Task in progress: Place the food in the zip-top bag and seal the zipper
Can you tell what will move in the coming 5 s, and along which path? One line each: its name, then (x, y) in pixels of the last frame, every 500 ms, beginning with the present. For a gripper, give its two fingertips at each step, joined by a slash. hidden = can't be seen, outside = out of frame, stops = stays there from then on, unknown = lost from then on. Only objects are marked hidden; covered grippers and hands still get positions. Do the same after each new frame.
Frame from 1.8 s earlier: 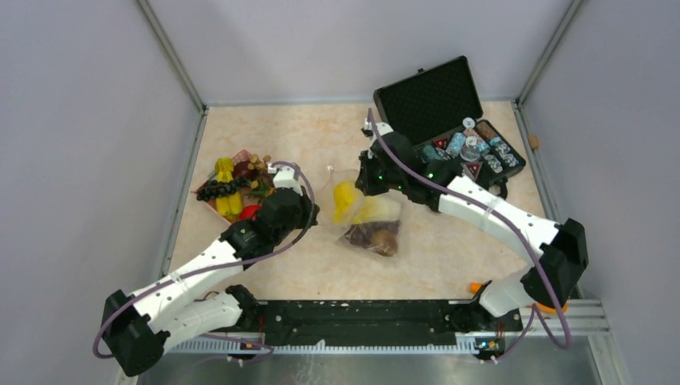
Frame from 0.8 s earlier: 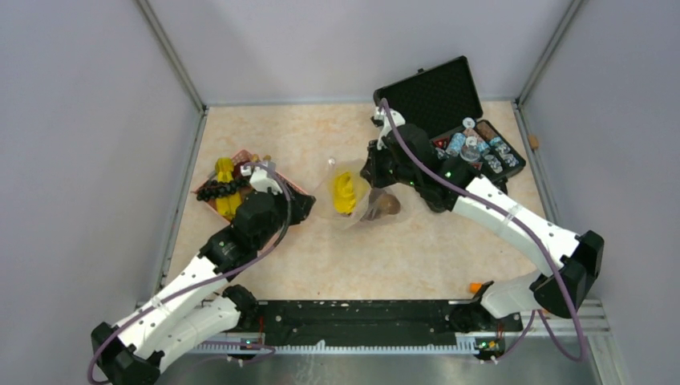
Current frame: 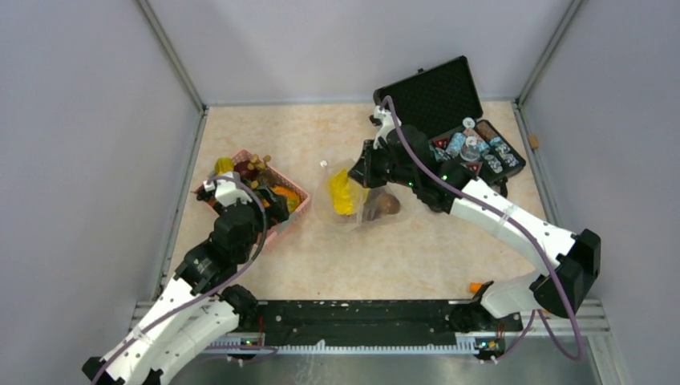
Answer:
clear zip-top bag: (363, 195) (362, 196) (361, 198) (359, 200) (359, 200) (359, 200) (359, 200) (360, 199) (355, 197) (349, 194) (350, 194)
dark grape bunch: (220, 189) (220, 189) hidden (220, 189) (220, 189) (222, 188) (228, 183) (239, 174) (262, 171) (295, 182) (319, 192)
robot's left gripper: (255, 207)/(284, 196) (247, 208)/(275, 194) (218, 193)/(240, 171) (197, 200)/(215, 174) (204, 197)/(218, 175) (212, 198)/(221, 184) (215, 189)/(220, 183) (223, 176)/(227, 171) (251, 171)/(255, 169) (296, 186)/(299, 187) (313, 190)/(318, 191)
robot's right gripper: (349, 173)/(349, 173) (348, 175)/(348, 175) (351, 175)/(351, 175) (346, 180)/(346, 180) (346, 180)/(346, 180) (346, 180)/(346, 180) (346, 180)/(346, 180) (348, 176)/(348, 176) (342, 167)/(342, 167) (337, 162)/(337, 162) (329, 168)/(329, 168)

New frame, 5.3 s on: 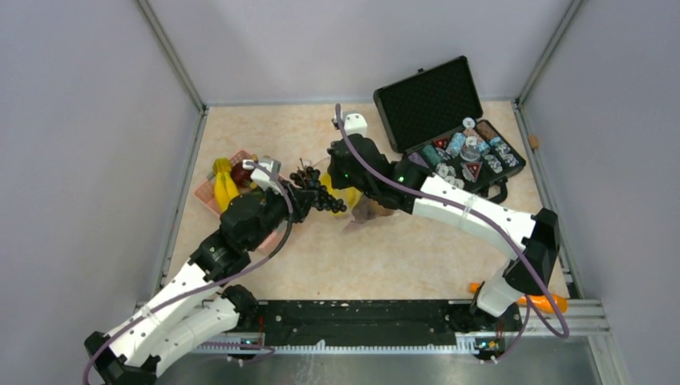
dark grape bunch: (318, 190) (335, 200) (335, 201) (336, 202) (337, 205) (337, 209) (335, 211) (332, 213) (332, 208) (338, 195) (341, 194)
yellow leafy toy vegetable: (341, 190) (351, 194) (352, 193) (353, 192) (353, 195) (353, 199) (351, 200) (347, 198) (345, 196) (350, 186) (352, 184)
brown potato: (382, 206) (380, 207) (383, 209) (386, 210) (386, 221) (385, 229) (383, 229) (378, 231) (376, 231) (369, 230) (369, 232)
robot's left gripper: (312, 190)/(318, 191) (329, 195)/(335, 197) (326, 197)/(345, 204) (316, 190)/(338, 197) (306, 185)/(336, 192) (295, 185)/(321, 189) (314, 197)/(315, 197) (311, 190)/(311, 190) (311, 188)/(311, 188) (307, 148)/(307, 148) (323, 156)/(326, 156)
robot's right gripper: (329, 170)/(329, 170) (332, 173)/(332, 173) (340, 172)/(340, 172) (351, 165)/(351, 165) (355, 165)/(355, 165) (349, 169)/(349, 169) (346, 172)/(346, 172) (339, 187)/(353, 184) (345, 186)/(345, 186) (361, 178)/(361, 178) (379, 165)/(379, 165)

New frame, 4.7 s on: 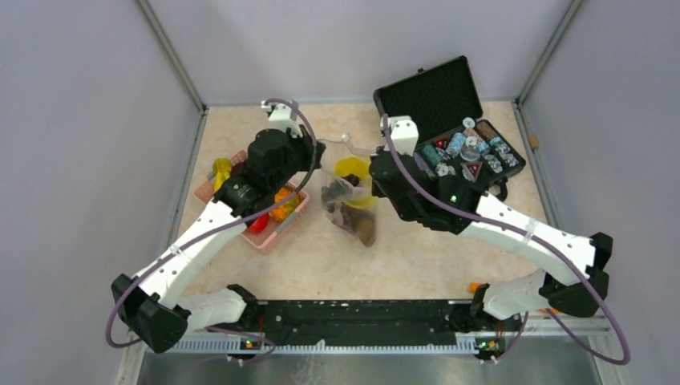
clear zip-top bag: (350, 189) (350, 197) (352, 204) stops
dark grape bunch: (342, 187) (340, 200) (338, 209) stops
yellow banana bunch: (227, 188) (227, 188) (227, 188) (227, 188) (227, 188) (228, 189) (228, 189) (228, 190) (241, 185) (259, 176) (280, 185)
yellow leafy toy vegetable: (355, 180) (350, 188) (346, 200) stops
brown potato: (364, 231) (373, 234) (385, 231) stops
robot's left gripper: (323, 144)/(323, 144) (307, 164)/(319, 163) (265, 168)/(296, 162) (223, 188)/(247, 168) (202, 182)/(226, 163) (208, 190)/(228, 174) (217, 189)/(232, 177) (219, 191)/(230, 182) (213, 183)/(224, 173) (253, 164)/(264, 158) (280, 168)/(288, 170)
robot's right gripper: (376, 169)/(376, 169) (366, 178)/(366, 178) (356, 181)/(356, 181) stops

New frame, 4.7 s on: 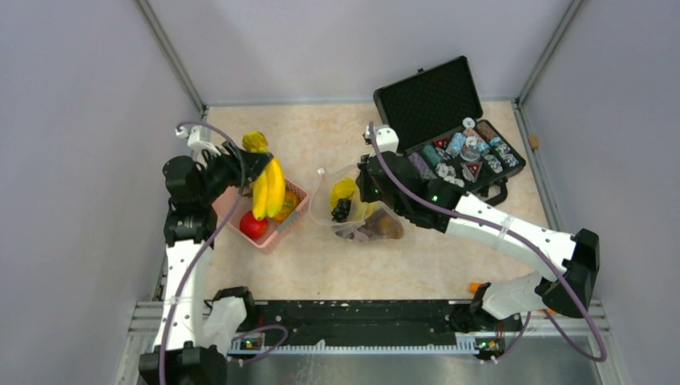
yellow banana bunch: (266, 177) (292, 192) (316, 206) (324, 199) (327, 194) (334, 207) (342, 215) stops
brown potato: (390, 228) (389, 227) (388, 227) (384, 228) (374, 234) (384, 223) (389, 213) stops
robot's left gripper: (261, 157)/(271, 154) (287, 167)/(294, 174) (321, 172)/(326, 182) (327, 169)/(336, 181) (334, 161)/(344, 174) (333, 181)/(344, 194) (335, 197)/(342, 204) (328, 194)/(343, 205) (322, 208)/(338, 219) (319, 226)/(336, 237) (327, 232)/(340, 241)
robot's right gripper: (358, 180)/(358, 180) (351, 182)/(351, 182) stops

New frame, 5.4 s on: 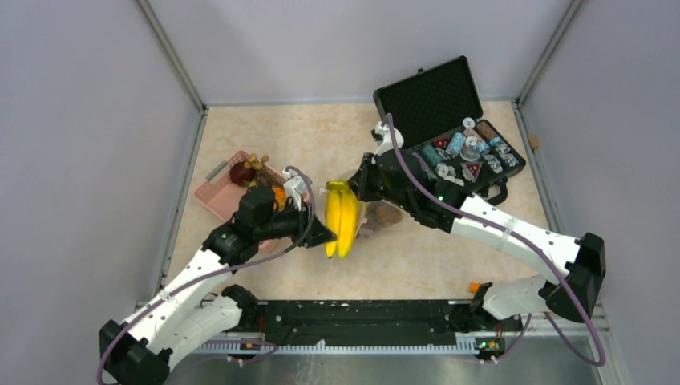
yellow banana bunch: (341, 218) (335, 207) (331, 193) (329, 205) (336, 215) (336, 215) (296, 186) (244, 172) (232, 194) (226, 205) (225, 206)
robot's left gripper: (331, 233)/(336, 236) (316, 217)/(322, 220) (310, 201)/(316, 202) (321, 201)/(330, 205) (325, 213)/(333, 218) (330, 215)/(330, 215) (302, 184)/(305, 185) (233, 190)/(235, 187) (221, 201)/(236, 181) (249, 222)/(271, 206) (243, 182)/(265, 165)

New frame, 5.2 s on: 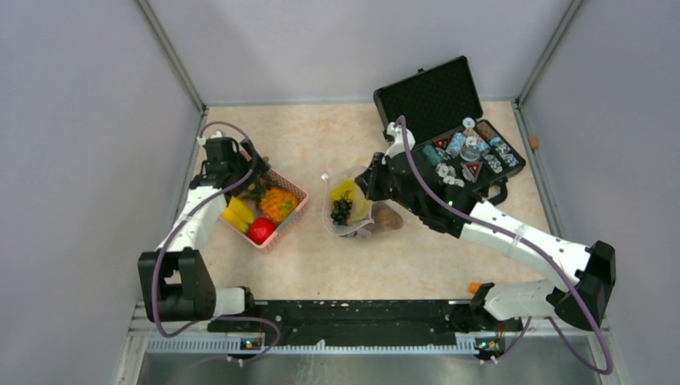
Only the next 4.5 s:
yellow banana bunch: (225, 206) (226, 206) (228, 206) (228, 206) (228, 206) (228, 206) (228, 206) (228, 206) (232, 209) (238, 213)
red tomato: (261, 230) (262, 230) (263, 231) (264, 231) (264, 231) (264, 231) (264, 231) (264, 232) (260, 238) (253, 249)
orange toy pineapple: (273, 201) (274, 201) (275, 200) (275, 199) (275, 198) (275, 198) (275, 199) (274, 200) (273, 207) (271, 218)
tan berry sprig: (257, 167) (256, 165) (254, 161) (254, 161) (254, 161) hidden hidden (257, 158) (255, 156) (252, 150)
robot's left gripper: (249, 182)/(268, 165) (260, 185)/(273, 170) (263, 179)/(266, 176) (248, 174)/(259, 166) (262, 184)/(272, 174) (262, 178)/(273, 166) (260, 178)/(272, 166) (264, 176)/(267, 173) (255, 160)/(256, 159) (255, 166)/(256, 165)

